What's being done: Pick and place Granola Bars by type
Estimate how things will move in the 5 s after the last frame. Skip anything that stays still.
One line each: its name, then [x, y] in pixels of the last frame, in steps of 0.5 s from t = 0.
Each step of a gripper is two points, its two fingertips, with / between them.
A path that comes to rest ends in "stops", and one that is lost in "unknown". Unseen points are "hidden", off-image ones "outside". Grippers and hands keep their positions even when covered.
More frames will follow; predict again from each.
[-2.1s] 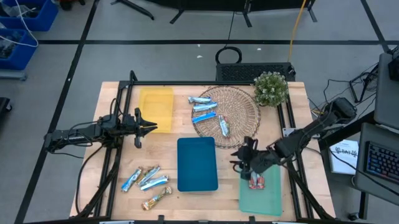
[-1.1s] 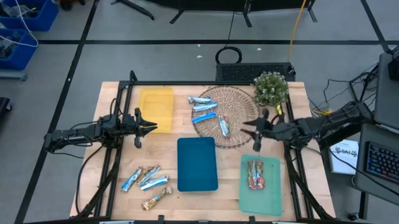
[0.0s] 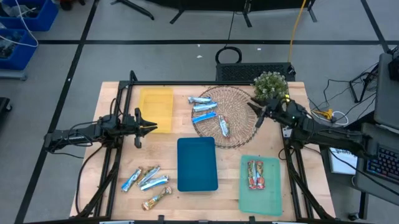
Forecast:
robot's right gripper: [249, 101]/[252, 97] [248, 108]/[250, 105] [235, 119]/[236, 115] [225, 118]/[226, 117] [225, 116]/[225, 116] [225, 122]/[225, 122] [230, 130]/[230, 130] [228, 131]/[228, 131] [227, 138]/[227, 135] [224, 135]/[226, 128] [225, 136]/[228, 130]

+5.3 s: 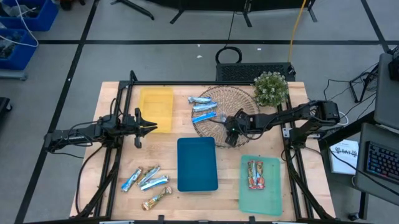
blue granola bar: [226, 125] [225, 124] [224, 123] [224, 122] [225, 121] [230, 121] [237, 132] [245, 152] [248, 168] [251, 174] [252, 174]
robot's right gripper: [226, 130]/[229, 125] [228, 127]/[228, 126] [228, 127]/[228, 127] [227, 126]/[227, 126] [228, 126]/[228, 126] [235, 128]/[235, 128] [242, 132]/[242, 132] [255, 159]/[255, 159] [255, 171]/[255, 171] [258, 180]/[258, 180] [258, 178]/[258, 178]

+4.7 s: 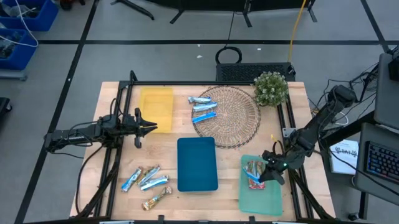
blue granola bar: [252, 176] [252, 172] [249, 176] [246, 179] stops
robot's right gripper: [259, 180]/[259, 180] [256, 176]/[256, 176] [253, 178]/[253, 177] [253, 179]/[253, 176] [257, 184]/[254, 180] [263, 172]/[259, 168] [255, 138]/[256, 133] [254, 123]/[255, 119] [253, 114]/[254, 110] stops

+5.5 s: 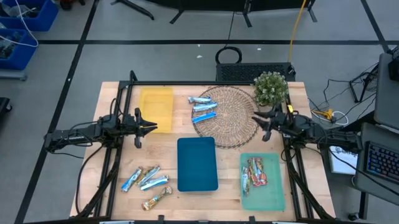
robot's left gripper: [157, 124]/[157, 127] [157, 124]/[157, 127] [157, 124]/[157, 127] [155, 121]/[155, 124] [152, 106]/[153, 108] [171, 83]/[173, 86] [187, 91]/[190, 99] [189, 95]/[192, 102] [191, 93]/[193, 101] [192, 99]/[192, 99] [193, 99]/[193, 99]
robot's right gripper: [254, 115]/[256, 111] [252, 121]/[253, 117] stops

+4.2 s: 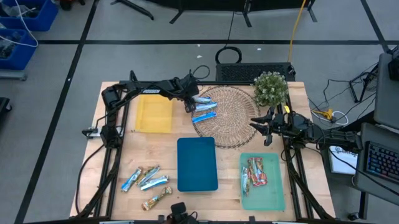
blue granola bar: [199, 100] [199, 99] [196, 99] [192, 98] [181, 98] [161, 96] [155, 98] [157, 102] stops
robot's left gripper: [191, 95]/[193, 100] [192, 100]/[192, 100] [192, 96]/[192, 96] [191, 92]/[191, 92] [173, 97]/[173, 97] [154, 96]/[154, 96] [147, 97]/[147, 97] stops

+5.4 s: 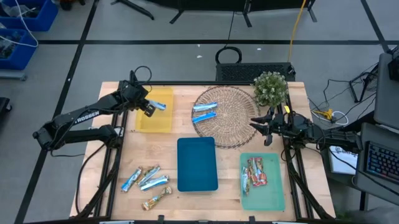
robot's left gripper: [147, 99]/[149, 101] [147, 98]/[150, 101] [171, 96]/[172, 100] [179, 93]/[180, 98] [194, 92]/[195, 95] [202, 98]/[202, 98] [200, 101]/[200, 101] [200, 110]/[200, 110] [199, 109]/[199, 109] [198, 109]/[199, 111] [196, 104]/[197, 108]

